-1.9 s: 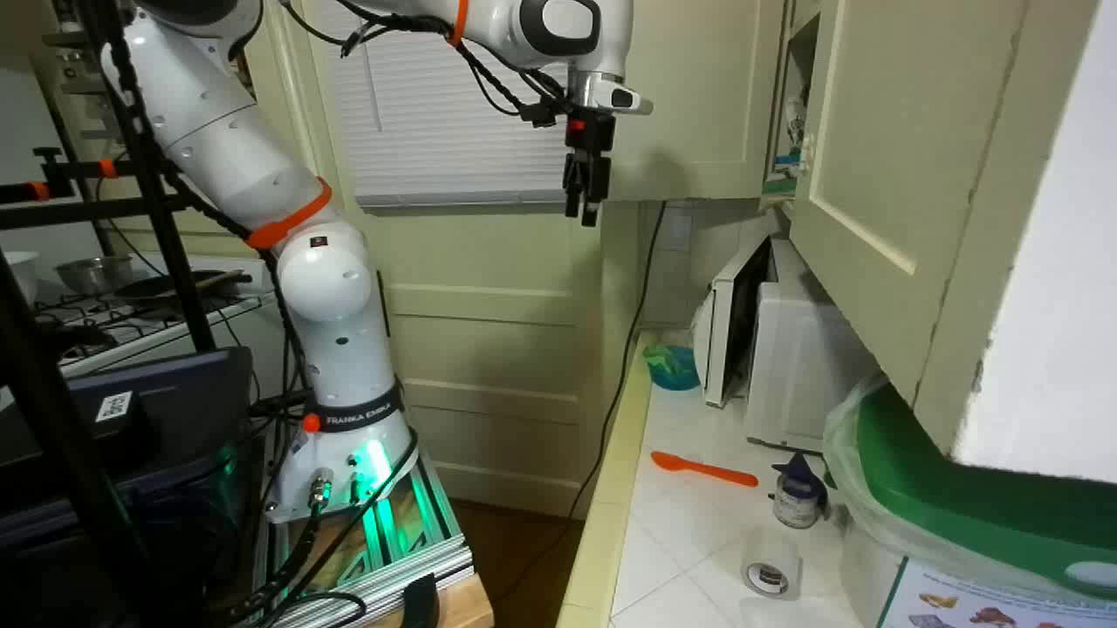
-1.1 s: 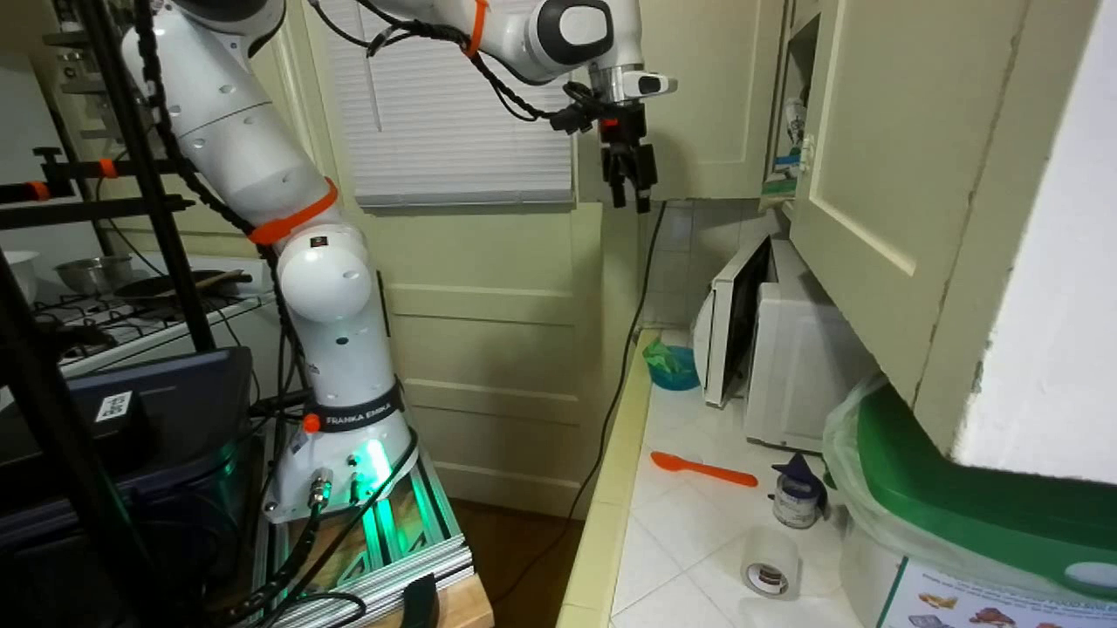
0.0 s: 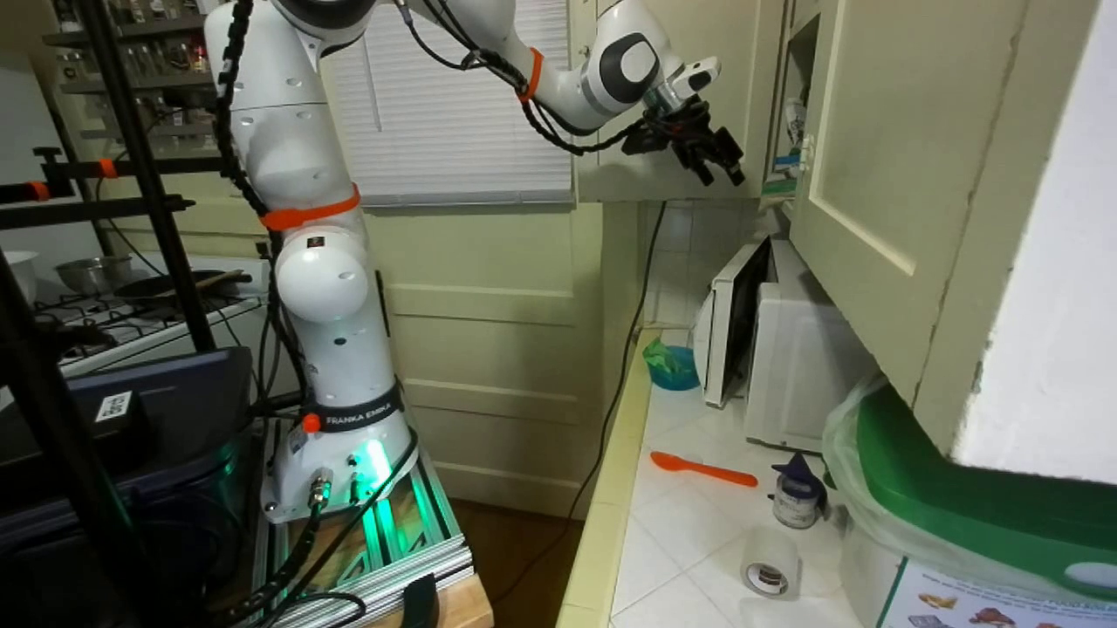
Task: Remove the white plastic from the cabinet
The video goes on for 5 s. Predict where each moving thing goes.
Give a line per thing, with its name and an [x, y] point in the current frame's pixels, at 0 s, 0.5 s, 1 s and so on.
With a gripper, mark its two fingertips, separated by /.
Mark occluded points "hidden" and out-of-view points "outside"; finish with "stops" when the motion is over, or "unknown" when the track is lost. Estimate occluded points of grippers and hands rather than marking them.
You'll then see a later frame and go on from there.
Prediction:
white plastic bag with green and blue print: [792, 161] [792, 161] [792, 161] [792, 161] [792, 161] [792, 161] [785, 162] [779, 163] [770, 165] [747, 171] [734, 184]
gripper: [740, 183]/[712, 184] [758, 173]/[733, 174] [770, 172]/[752, 169] [770, 176]/[755, 173] [776, 177]/[762, 178] [784, 181]/[772, 183] [790, 185]/[785, 186] [785, 185]/[783, 186] [766, 188]/[763, 188] [738, 196]/[736, 195] [724, 209]/[723, 208]

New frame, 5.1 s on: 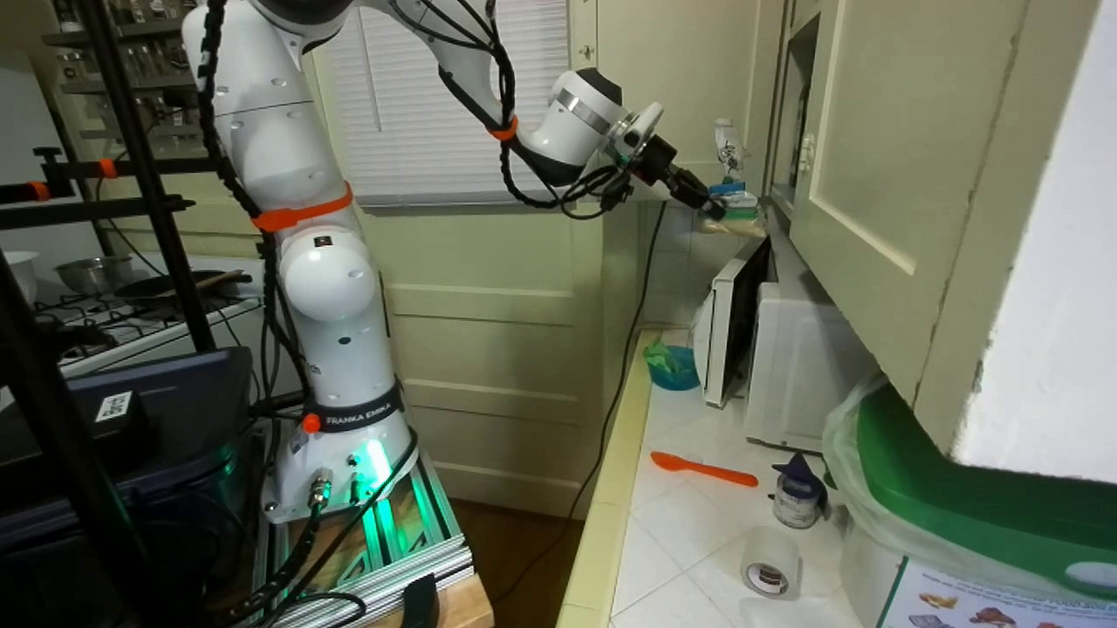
white plastic bag with green and blue print: [733, 188] [733, 209] [727, 247] [723, 284] [722, 322] [716, 369] [721, 407] [730, 440] [738, 464] stops
gripper: [722, 215]/[722, 213] [719, 235]/[721, 231] [712, 272]/[715, 268] [706, 308]/[711, 304] [707, 340]/[714, 335] [702, 390]/[710, 385] [699, 432]/[708, 427] [711, 451]/[721, 446] [701, 457]/[738, 438] [695, 432]/[740, 402] [674, 413]/[710, 383]

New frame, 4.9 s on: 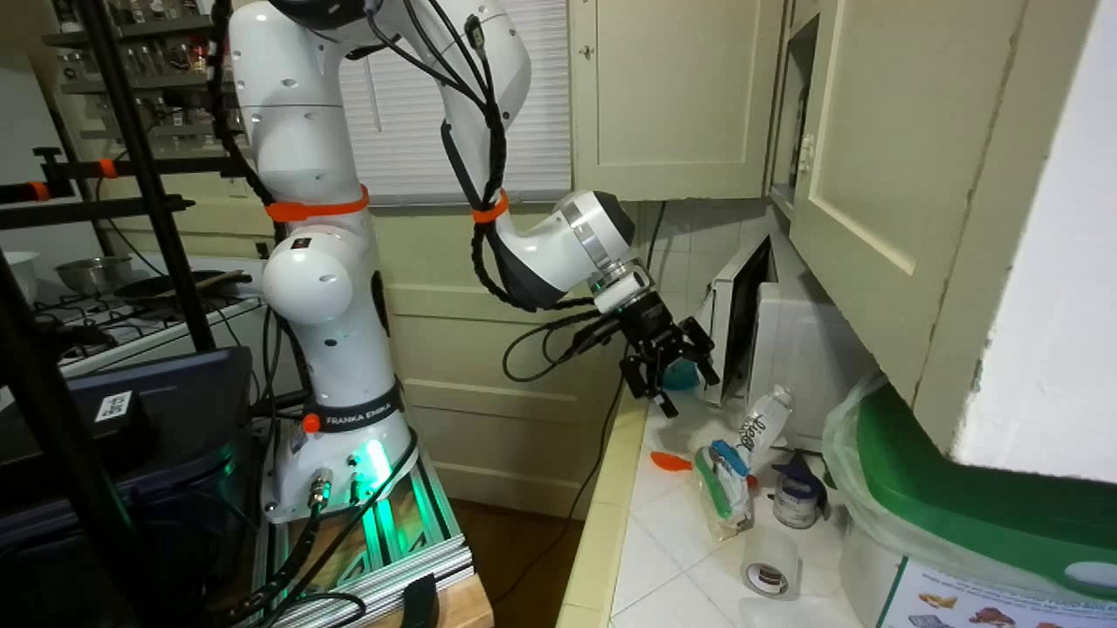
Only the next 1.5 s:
gripper: [677, 415]/[714, 384] [653, 414]/[682, 385] [662, 400]/[686, 372] [675, 367]/[692, 341]

